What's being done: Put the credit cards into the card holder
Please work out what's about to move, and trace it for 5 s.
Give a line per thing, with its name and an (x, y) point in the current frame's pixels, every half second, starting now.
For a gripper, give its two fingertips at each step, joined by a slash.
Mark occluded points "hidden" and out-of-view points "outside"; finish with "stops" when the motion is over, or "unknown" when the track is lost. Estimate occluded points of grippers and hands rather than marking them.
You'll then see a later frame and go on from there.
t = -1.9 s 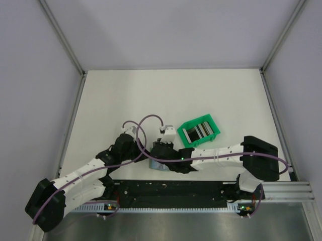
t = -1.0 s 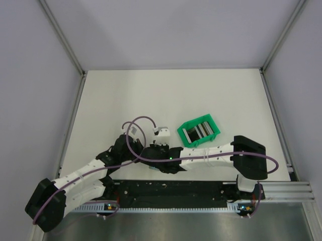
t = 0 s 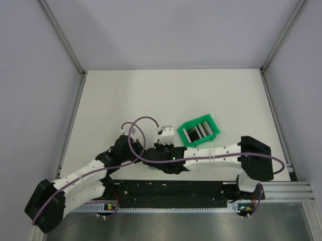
robot's right gripper: (161, 150)/(161, 150) (165, 149)/(165, 149) (177, 150)/(177, 150) (169, 154)/(169, 154) (167, 159)/(167, 159) (168, 160)/(168, 160) (167, 158)/(167, 158) (169, 156)/(169, 156) (168, 157)/(169, 157) (167, 158)/(167, 158) (166, 156)/(166, 156)

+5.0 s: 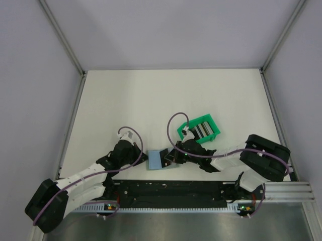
black credit card: (165, 158) (165, 158) (165, 158) (164, 158) (163, 159) (163, 159) (163, 159) (164, 159) (162, 159) (160, 160) (158, 160)
robot's right gripper: (165, 156)/(165, 156) (165, 156)/(165, 156) (165, 156)/(165, 156) (165, 158)/(165, 158) (166, 159)/(166, 159) (163, 159)/(163, 159) (163, 158)/(166, 159) (162, 157)/(167, 157) (161, 158)/(168, 157) (157, 160)/(164, 159) (158, 160)/(162, 159)

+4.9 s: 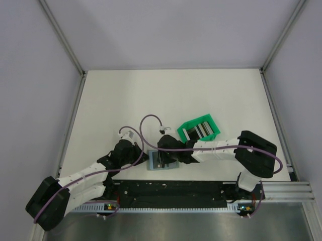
blue-grey card holder: (163, 160) (163, 160) (163, 160) (162, 160) (163, 160) (163, 159) (164, 155) (165, 151) stops
black credit card: (158, 160) (156, 160) (157, 160) (155, 160) (156, 160) (157, 159) (157, 155) (158, 152) stops
robot's left gripper: (149, 157)/(149, 157) (149, 157)/(149, 157) (149, 157)/(149, 157) (149, 157)/(149, 157) (149, 158)/(149, 158) (149, 157)/(149, 157) (149, 153)/(149, 153) (150, 149)/(150, 149) stops
robot's right gripper: (158, 160)/(162, 159) (155, 162)/(160, 160) (157, 161)/(162, 160) (156, 162)/(160, 162) (157, 159)/(163, 157) (172, 138)/(182, 137) (183, 134)/(194, 134) (182, 132)/(192, 133) (180, 134)/(190, 135) stops

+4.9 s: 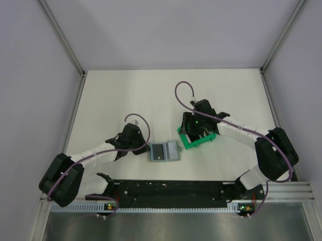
robot's right gripper: (180, 133)/(189, 133) (180, 135)/(188, 136) (180, 135)/(188, 135) (180, 133)/(187, 134) (181, 133)/(190, 133) (180, 136)/(187, 136) (181, 137)/(185, 137) (183, 136)/(184, 136) (186, 134)/(186, 134) stops

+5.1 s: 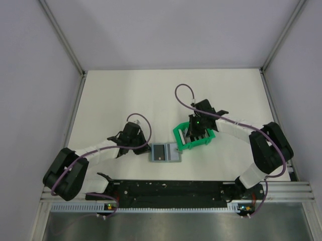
light grey credit card: (187, 135) (189, 134) (188, 133) (186, 131) (181, 131) (181, 136) (186, 139) (184, 139) (166, 139) (160, 144) (158, 145)
robot's right gripper: (186, 136)/(187, 136) (189, 133)/(189, 133) (187, 131)/(188, 131) (186, 131)/(186, 131) (182, 128)/(182, 128) (181, 135)/(181, 135) (186, 139)/(186, 138) (182, 139)/(183, 139) (164, 139)/(164, 139) (159, 145)/(160, 145) (158, 144)/(158, 144)

